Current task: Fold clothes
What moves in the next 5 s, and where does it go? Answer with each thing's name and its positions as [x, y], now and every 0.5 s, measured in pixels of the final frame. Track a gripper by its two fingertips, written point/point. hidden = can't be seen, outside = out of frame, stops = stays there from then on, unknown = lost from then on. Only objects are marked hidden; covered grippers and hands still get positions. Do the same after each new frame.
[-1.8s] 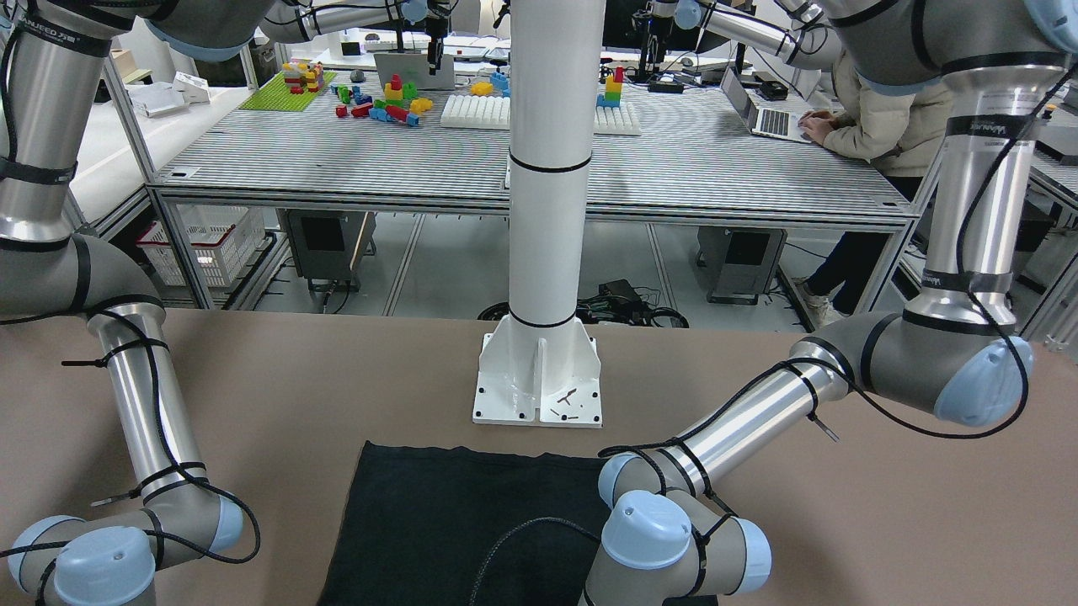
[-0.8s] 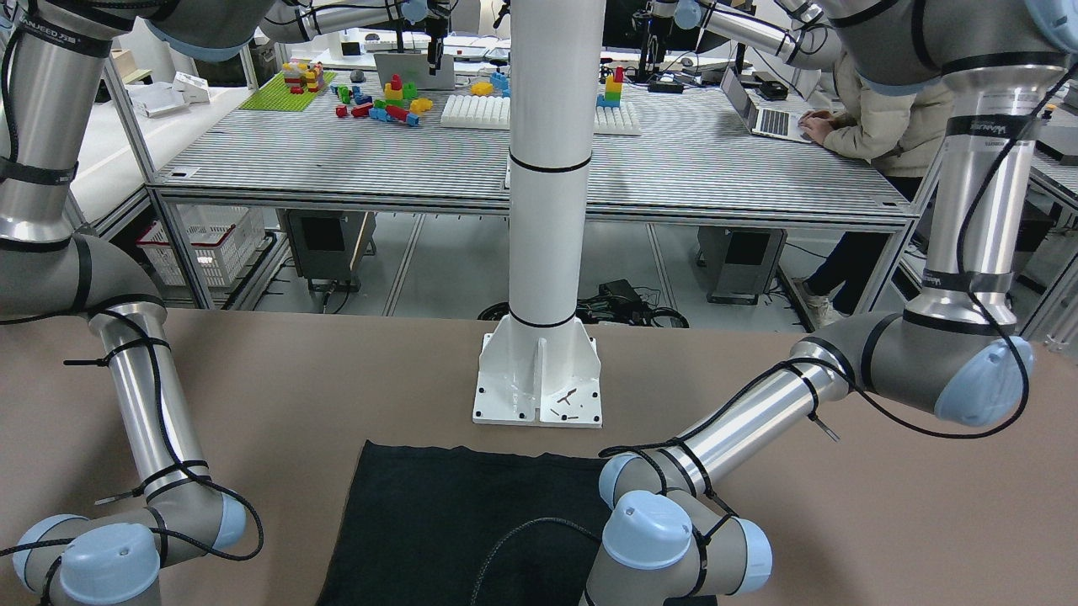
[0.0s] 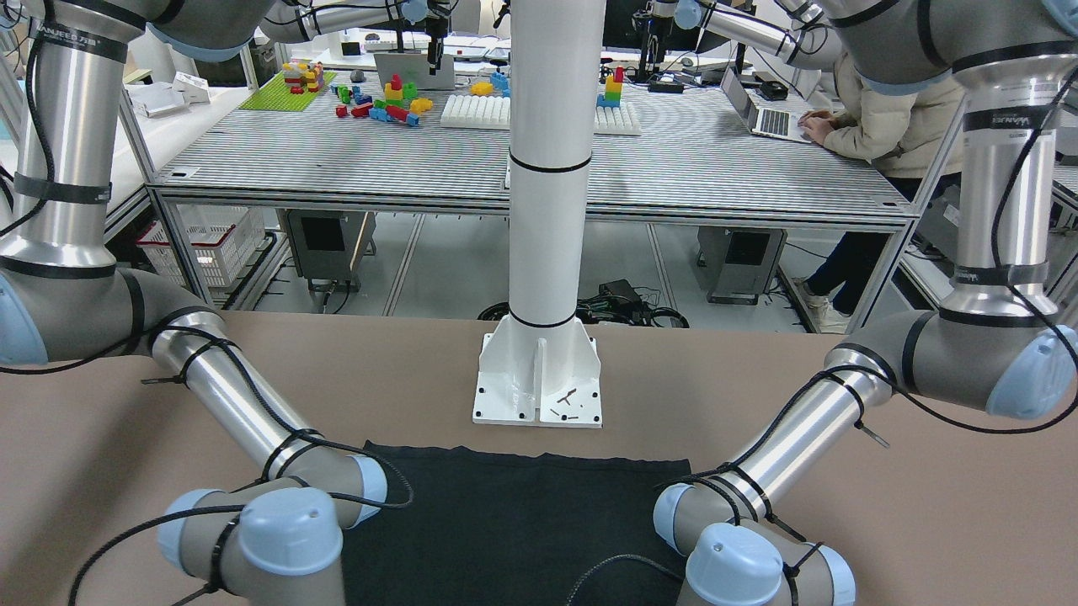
left gripper: outside outside outside outside outside outside [406, 497]/[460, 493] [395, 475]/[445, 473] [382, 449]/[426, 447] stops
right gripper: outside outside outside outside outside outside [630, 530]/[674, 539] [648, 500]/[687, 507] [670, 463]/[704, 469] stops

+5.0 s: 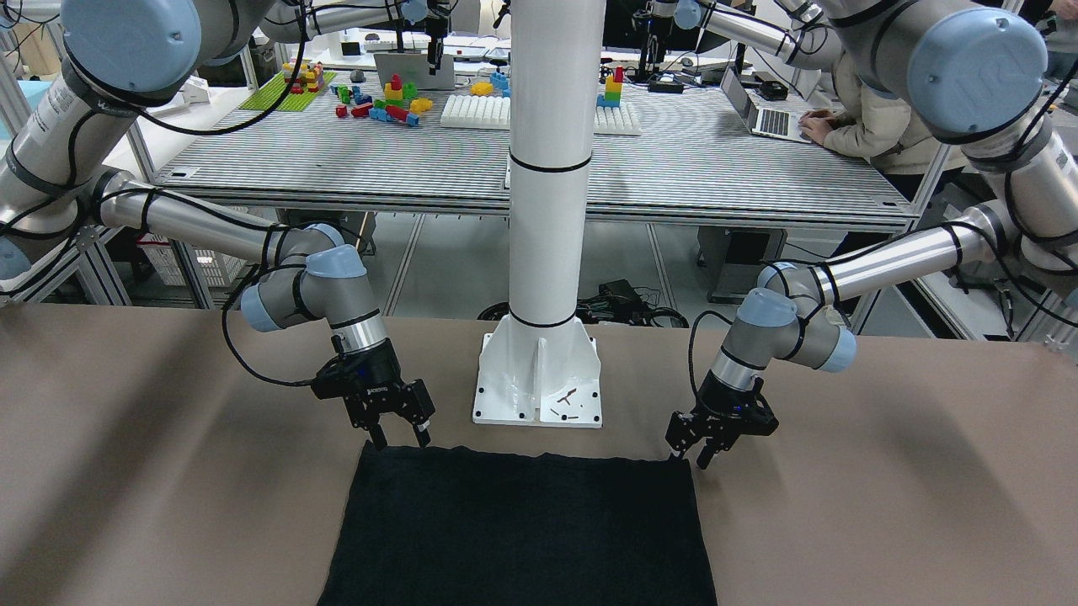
left gripper: [382, 448]/[424, 444] [372, 449]/[414, 445] [362, 451]/[403, 445] [351, 453]/[392, 446] [363, 449]/[387, 446] [369, 448]/[384, 447] [371, 449]/[381, 449] [377, 446]/[383, 446] [376, 454]/[381, 454] [358, 478]/[364, 478] [379, 443]/[386, 442]
right gripper: [674, 460]/[702, 466] [674, 462]/[696, 467] [675, 464]/[689, 467] [675, 466]/[683, 468] [675, 466]/[682, 468] [675, 466]/[682, 468] [675, 466]/[682, 468] [675, 463]/[682, 465] [670, 470]/[677, 472] [662, 489]/[668, 491] [660, 450]/[667, 451]

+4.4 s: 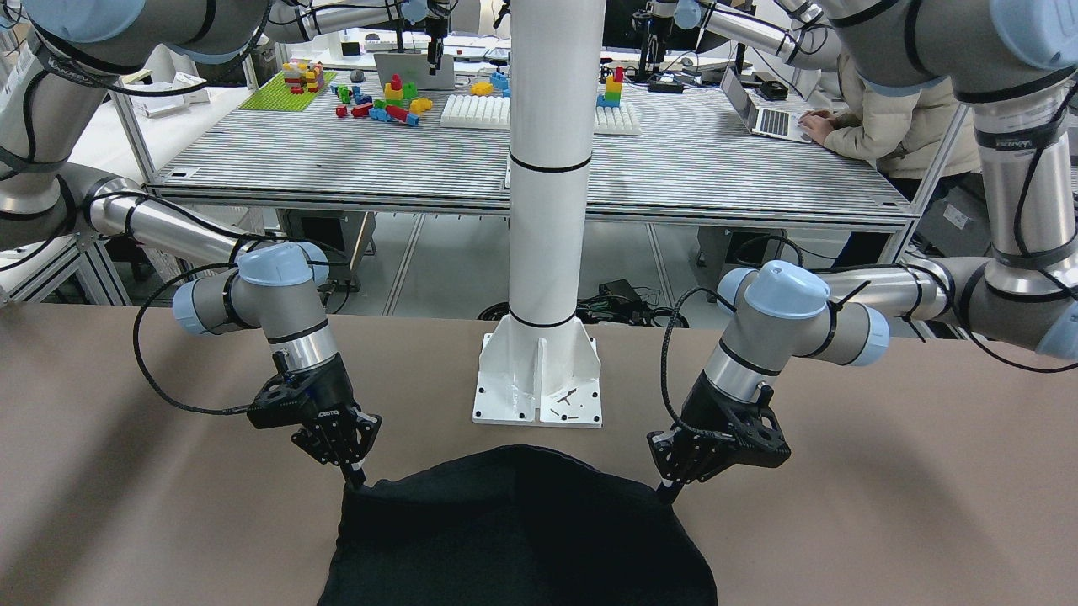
black T-shirt: [517, 539] [521, 532] [524, 526] [526, 529] [526, 537] [527, 545] [526, 555] [524, 568] stops
left gripper: [354, 485]/[360, 485] [375, 449]/[382, 449] [396, 414]/[403, 413] [386, 420]/[393, 418] [358, 452]/[365, 450] [329, 483]/[337, 481] outside outside outside outside outside
right gripper: [662, 497]/[669, 498] [661, 457]/[667, 459] [659, 417]/[666, 419] [669, 424]/[676, 426] [686, 460]/[694, 462] [703, 496]/[711, 498] outside outside outside outside outside

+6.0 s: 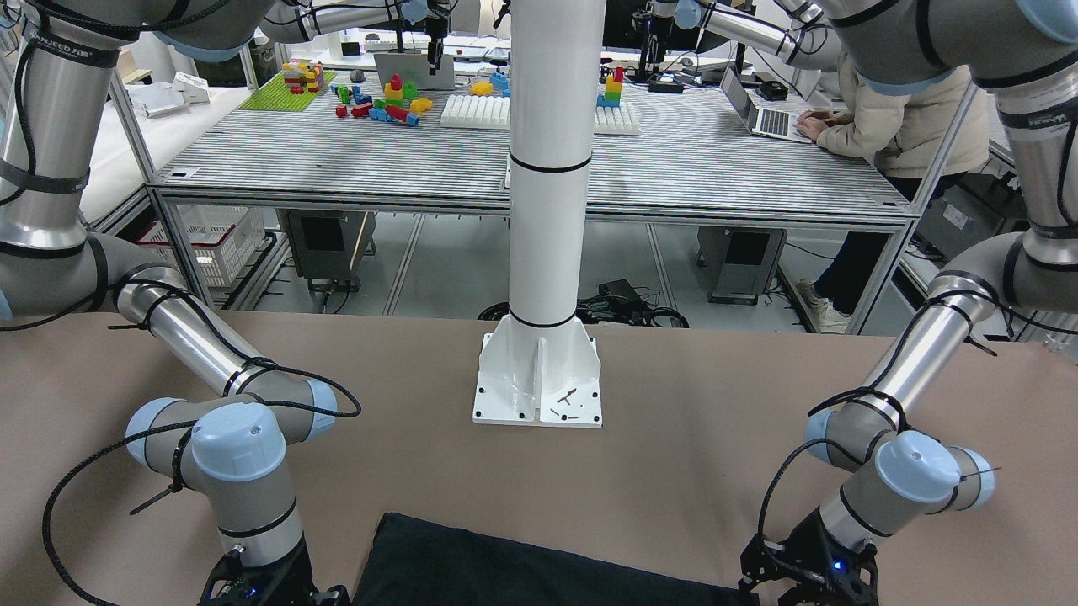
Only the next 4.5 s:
black T-shirt: [522, 576] [520, 576] [515, 575] [509, 573] [502, 571] [523, 577] [545, 583] [559, 587] stops

